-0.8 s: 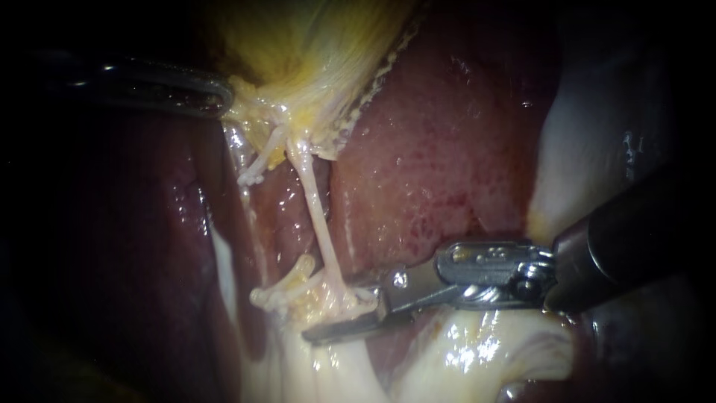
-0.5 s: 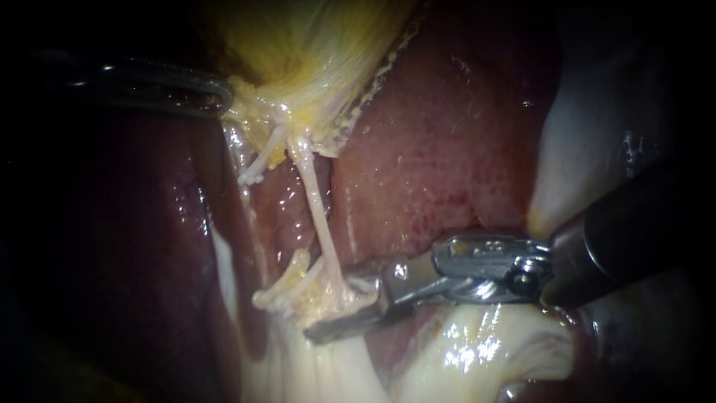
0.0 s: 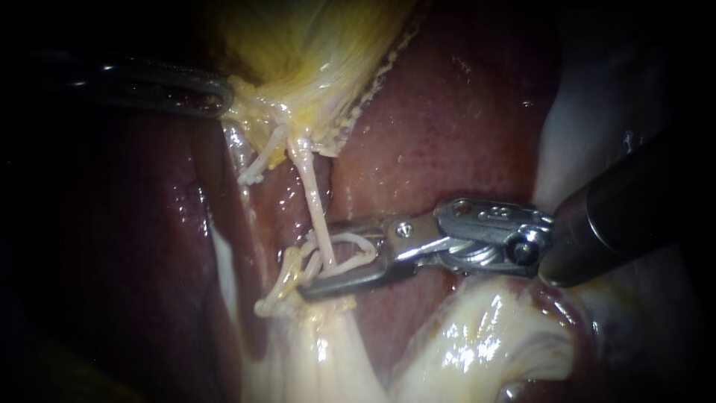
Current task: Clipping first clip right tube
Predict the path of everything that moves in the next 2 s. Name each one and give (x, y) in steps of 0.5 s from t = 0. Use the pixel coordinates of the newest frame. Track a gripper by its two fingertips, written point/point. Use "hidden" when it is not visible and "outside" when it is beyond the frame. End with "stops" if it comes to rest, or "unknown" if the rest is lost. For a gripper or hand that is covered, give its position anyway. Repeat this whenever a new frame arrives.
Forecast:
white surgical clip: (337, 257) (339, 272) (341, 296) (319, 297) (315, 290)
right gripper: (300, 292)/(305, 240) (300, 312)/(304, 253) (302, 337)/(304, 282) (275, 326)/(279, 297) (270, 315)/(273, 301)

